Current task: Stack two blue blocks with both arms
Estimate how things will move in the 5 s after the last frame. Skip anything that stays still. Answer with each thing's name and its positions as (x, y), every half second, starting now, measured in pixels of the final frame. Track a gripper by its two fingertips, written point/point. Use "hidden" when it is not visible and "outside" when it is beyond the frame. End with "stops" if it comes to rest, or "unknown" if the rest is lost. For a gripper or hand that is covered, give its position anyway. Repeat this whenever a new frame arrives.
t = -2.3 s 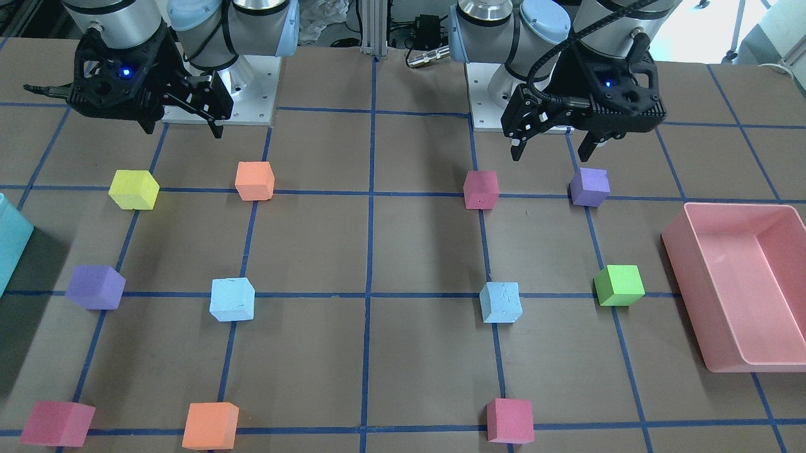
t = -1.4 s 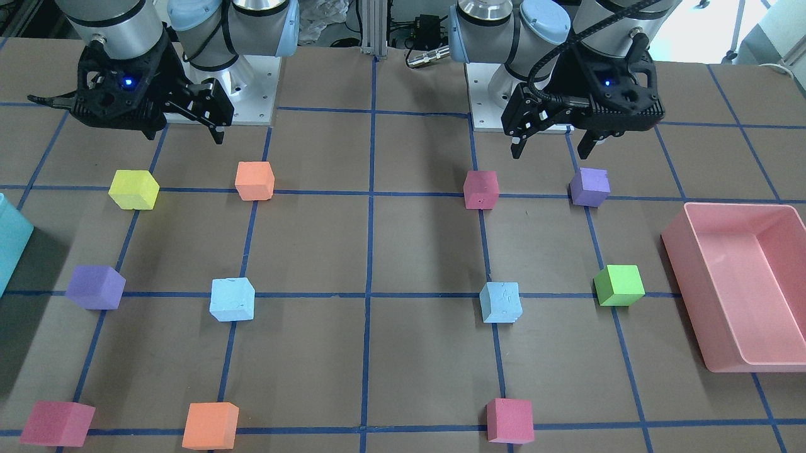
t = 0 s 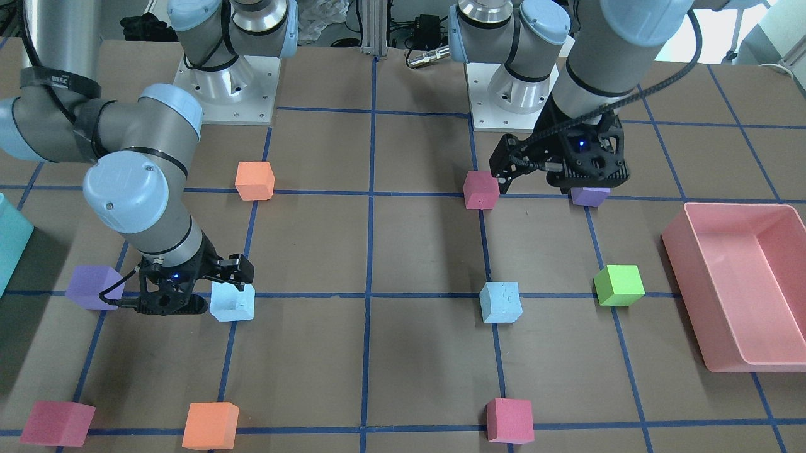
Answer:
light blue block: (232, 299) (233, 299) (234, 299) (257, 293) (299, 275) (348, 252) (363, 242) stops
light blue block: (500, 302) (500, 302) (500, 302) (500, 302) (500, 303) (500, 304) (500, 305) (495, 296) (488, 282) (437, 252) (389, 227)
robot's left gripper: (559, 191)/(503, 191) (541, 243)/(491, 244) (528, 285)/(482, 286) (524, 293)/(479, 293) (523, 298)/(479, 298) (522, 300)/(479, 300) (515, 303)/(485, 302) (521, 310)/(497, 310) (508, 284)/(483, 283) (449, 243)/(424, 244) (395, 221)/(371, 222)
robot's right gripper: (242, 286)/(190, 286) (264, 296)/(217, 298) (260, 301)/(215, 303) (260, 299)/(231, 300) (341, 272)/(313, 270) (372, 254)/(345, 253) (380, 245)/(355, 245) (387, 243)/(346, 242) (366, 252)/(317, 250) (278, 226)/(221, 227) (245, 185)/(183, 186)

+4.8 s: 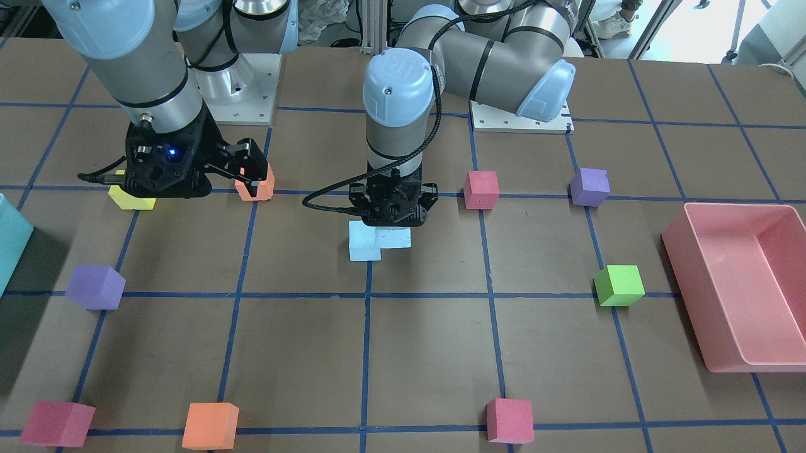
light blue block: (393, 228) (381, 226) (369, 225) (367, 227) stops
robot's left gripper: (406, 225)/(381, 225) (383, 219)/(360, 219) (381, 222)/(358, 222) (378, 225)/(355, 225) (376, 226)/(353, 225) (375, 230)/(352, 230) (375, 231)/(352, 231) (383, 224)/(338, 223) (401, 217)/(350, 214) (479, 197)/(423, 191) (584, 181)/(520, 176)
robot's right gripper: (254, 194)/(194, 195) (238, 182)/(175, 182) (213, 184)/(151, 181) (210, 174)/(148, 170) (208, 168)/(145, 164) (209, 160)/(146, 156) stops

